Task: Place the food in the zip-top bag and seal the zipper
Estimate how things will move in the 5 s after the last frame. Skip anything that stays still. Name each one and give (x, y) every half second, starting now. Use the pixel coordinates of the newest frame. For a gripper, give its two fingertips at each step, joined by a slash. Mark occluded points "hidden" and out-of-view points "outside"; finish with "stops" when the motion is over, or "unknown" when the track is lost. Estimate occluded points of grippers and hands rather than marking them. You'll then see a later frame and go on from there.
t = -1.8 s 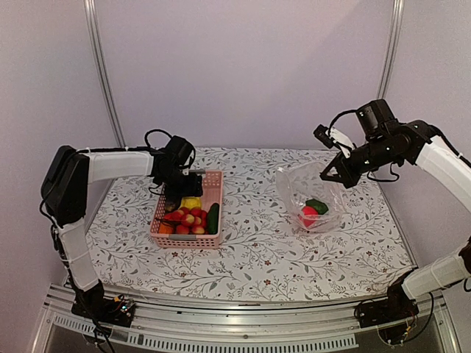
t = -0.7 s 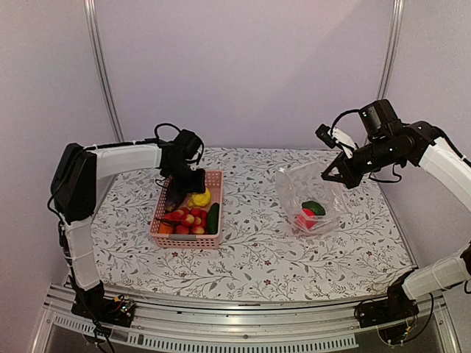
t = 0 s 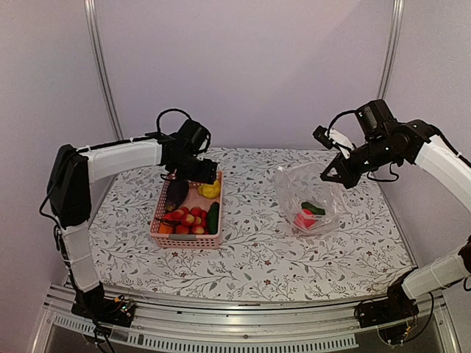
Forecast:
clear zip-top bag: (309, 198) (308, 198) (309, 200) (310, 200) (309, 200) (309, 199) (311, 196) (314, 192) (317, 188) (317, 188) (318, 191)
yellow lemon: (209, 189) (209, 189) (207, 191) (200, 189) (221, 166) (271, 159) (304, 183) (311, 202) (330, 215) stops
dark purple eggplant: (177, 194) (177, 194) (177, 194) (177, 195) (184, 196) (191, 198) hidden hidden hidden (192, 199) (192, 199)
round red fruit: (305, 218) (304, 220) (304, 221) (305, 221) (305, 221) (305, 219) (305, 214) (308, 211) stops
dark green avocado: (313, 210) (312, 210) (312, 210) (312, 210) (312, 210) (312, 208) (313, 205) (317, 202) stops
robot's left gripper: (194, 176)/(215, 179) (195, 181)/(214, 184) (200, 186)/(217, 187) (192, 189)/(205, 191) (201, 166)/(213, 167) (258, 137)/(270, 142) (305, 170)/(318, 177) (288, 160)/(313, 172) (263, 155)/(291, 172) (175, 176)/(202, 183) (174, 186)/(198, 193)
robot's right gripper: (322, 177)/(322, 177) (321, 179)/(321, 179) (322, 180)/(322, 180) (323, 180)/(323, 180) (323, 180)/(323, 180) (319, 177)/(319, 177) (319, 175)/(319, 175) (321, 174)/(321, 174) (332, 161)/(332, 161) (328, 167)/(328, 167) (331, 171)/(331, 171)

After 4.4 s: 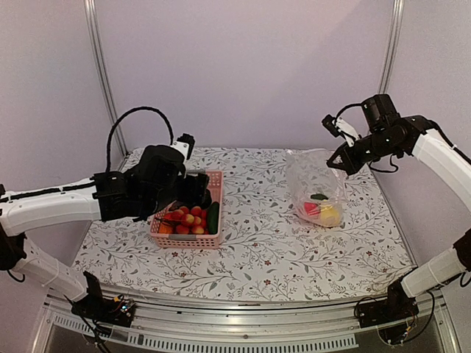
clear zip-top bag: (316, 187) (318, 191) (319, 194) (318, 194) (318, 193) (318, 192) (318, 193) (318, 193) (318, 195) stops
dark purple eggplant: (192, 199) (192, 199) (192, 200) (187, 195) (204, 168) (263, 151) (314, 174) (335, 183) (326, 201) (313, 221) (311, 221)
round red fruit: (311, 210) (311, 213) (310, 216) (310, 216) (309, 216) (308, 217) (306, 219) (305, 220) (303, 222) stops
robot's left gripper: (182, 173)/(209, 180) (170, 185)/(196, 192) (188, 186)/(207, 198) (191, 192)/(206, 201) (197, 139)/(215, 147) (262, 148)/(280, 166) (314, 157)/(328, 185) (334, 162)/(348, 189) (319, 164)/(338, 193) (329, 166)/(347, 199) (293, 196)/(306, 224)

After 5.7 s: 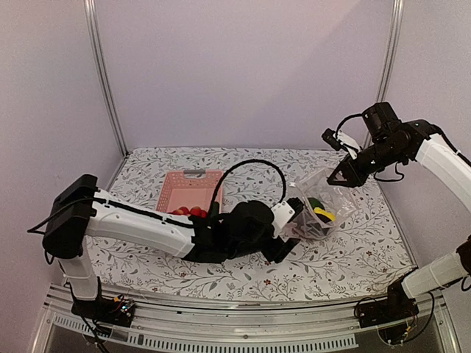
clear zip-top bag: (322, 204) (325, 209) (333, 200) (336, 176) (327, 180) (323, 193) (320, 198) (319, 202) (318, 202) (321, 198) (323, 196)
yellow lemon: (324, 215) (326, 217) (332, 210) (333, 185) (330, 184) (329, 195) (327, 199) stops
dark purple eggplant: (314, 224) (317, 226) (329, 218) (335, 194) (325, 193) (322, 206) (317, 210) (316, 215) (317, 215) (318, 212) (322, 211)
round red fruit: (300, 222) (301, 220) (309, 217) (313, 199) (307, 189) (308, 196) (306, 200) (307, 203) (307, 204) (305, 202) (303, 201)
dark green avocado: (314, 205) (315, 206) (319, 204) (317, 186) (317, 180) (319, 189) (317, 193) (318, 197) (318, 199) (319, 196) (320, 195)
robot's left gripper: (281, 220)/(298, 240) (284, 210)/(304, 226) (280, 202)/(300, 217) (240, 178)/(265, 191) (198, 189)/(223, 199) (185, 198)/(207, 206) (179, 202)/(201, 212) (200, 195)/(215, 195) (200, 205)/(214, 203) (206, 208)/(219, 205) (206, 208)/(218, 206)
robot's right gripper: (329, 182)/(332, 178) (341, 201)/(347, 193) (353, 188)/(353, 188) (354, 130)/(354, 130) (346, 158)/(346, 158) (339, 180)/(339, 180) (334, 184)/(334, 184) (331, 189)/(331, 189) (330, 188)/(330, 188) (336, 181)/(337, 181) (341, 178)/(341, 178)

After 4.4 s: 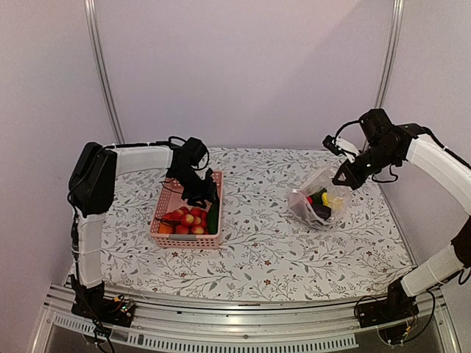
clear zip-top bag: (320, 198) (323, 196) (325, 196) (325, 196) (325, 194) (324, 191) (314, 192) (300, 195) (300, 201) stops
yellow lemon: (331, 201) (330, 200) (330, 200) (330, 200) (330, 200) (331, 201) (325, 208) (312, 217) (305, 217) stops
dark purple eggplant: (317, 212) (321, 211) (323, 210) (323, 210) (323, 210) (321, 210) (312, 214) (299, 220) (298, 225) stops
green cucumber: (213, 217) (213, 217) (212, 217) (208, 195) (224, 157) (275, 133) (297, 136) (305, 145) (306, 165) (301, 197) (293, 214)
round red fruit: (305, 202) (304, 201) (302, 201) (302, 201) (302, 201) (302, 202) (291, 206) (273, 216) (266, 224) stops
dark green avocado: (319, 196) (320, 195) (320, 195) (320, 195) (320, 195) (319, 196) (310, 202) (291, 213) (285, 217) stops
robot's left gripper: (207, 207)/(219, 204) (206, 208)/(218, 205) (210, 212)/(218, 210) (201, 187)/(209, 185) (208, 139)/(215, 138) (271, 110)/(279, 117) (294, 113)/(302, 124) (302, 124)/(310, 135) (308, 154)/(314, 166) (301, 153)/(313, 176) (295, 137)/(310, 161)
robot's right gripper: (335, 182)/(335, 182) (341, 178)/(341, 178) (341, 178)/(341, 178) (341, 178)/(341, 177) (341, 178)/(342, 177) (342, 168)/(343, 167) (330, 167)/(331, 167) (317, 167)/(317, 166) (316, 169)/(316, 169) (316, 169)/(317, 168) (318, 166)/(318, 166)

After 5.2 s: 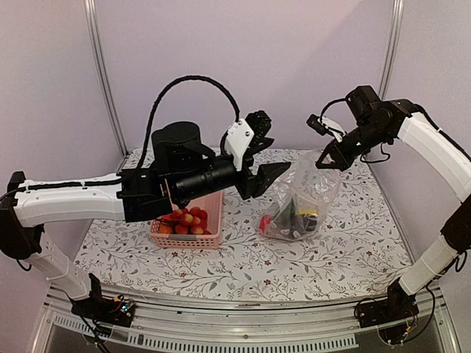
clear zip-top bag: (301, 199) (302, 199) (302, 200) (301, 198) (302, 197) (302, 188) (305, 170) (310, 183) stops
yellow lemon: (307, 215) (308, 216) (308, 216) (307, 215) (310, 213) (318, 221) (323, 203) (324, 193) stops
dark purple eggplant: (299, 224) (299, 224) (299, 225) (297, 223) (294, 220) (295, 215) (300, 196) (303, 195) stops
green cucumber: (289, 213) (288, 213) (288, 213) (286, 209) (288, 206) (293, 199) (300, 183) (304, 184) (305, 183) stops
round red fruit: (267, 224) (267, 224) (267, 224) (267, 223) (269, 220) (275, 214) (283, 195) hidden hidden hidden hidden
dark green avocado: (284, 218) (284, 218) (284, 218) (283, 216) (285, 213) (297, 204) (307, 188) (312, 189) stops
robot's left gripper: (274, 144)/(290, 165) (260, 189)/(270, 199) (276, 197)/(284, 203) (281, 187)/(281, 187) (279, 179)/(279, 179) (274, 158)/(274, 158) (271, 141)/(273, 142) (243, 152)/(256, 157) (200, 181)/(217, 186) (155, 214)/(170, 208) (156, 218)/(166, 208)
robot's right gripper: (317, 166)/(318, 166) (319, 166)/(319, 166) (320, 168)/(320, 168) (323, 173)/(327, 169) (337, 170)/(337, 170) (339, 166)/(339, 166) (336, 149)/(336, 149) (332, 168)/(332, 168) stops

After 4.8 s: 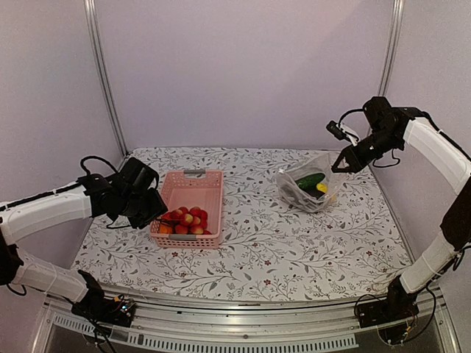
clear zip-top bag: (310, 184) (310, 184) (310, 184) (310, 185) (310, 184) (308, 183) (296, 187) (289, 194) stops
yellow lemon: (325, 191) (325, 191) (325, 192) (326, 193) (328, 197) (329, 204) (322, 214) (316, 222) stops
dark purple eggplant: (304, 195) (304, 195) (304, 195) (305, 196) (305, 198) (306, 202) (298, 211) (291, 222) (289, 227) stops
green cucumber: (307, 182) (307, 182) (307, 182) (308, 183) (309, 185) (306, 188) (292, 199) (283, 210) stops
bunch of red lychees: (186, 221) (186, 221) (186, 223) (187, 222) (193, 196) (203, 159) (218, 113) (244, 109) (274, 132) (292, 153) (292, 158)
orange-red mango: (167, 224) (167, 224) (163, 225) (162, 223) (165, 219) (169, 214) stops
dark green avocado: (312, 188) (312, 188) (312, 189) (312, 190) (313, 190) (312, 192) (302, 201) (296, 210) stops
robot's left gripper: (154, 218)/(166, 209) (157, 223)/(166, 214) (157, 226)/(165, 217) (162, 215)/(166, 211) (172, 193)/(173, 191) (187, 137)/(188, 137) (214, 88)/(215, 88) (224, 60)/(225, 61) (267, 95)/(267, 96) (288, 114)/(288, 115) (292, 124)/(292, 125)
robot's right gripper: (334, 170)/(334, 170) (334, 170)/(334, 170) (334, 170)/(334, 170) (335, 171)/(336, 170) (337, 171)/(338, 170) (335, 165)/(336, 165) (318, 171)/(319, 170) (310, 169)/(310, 169) stops

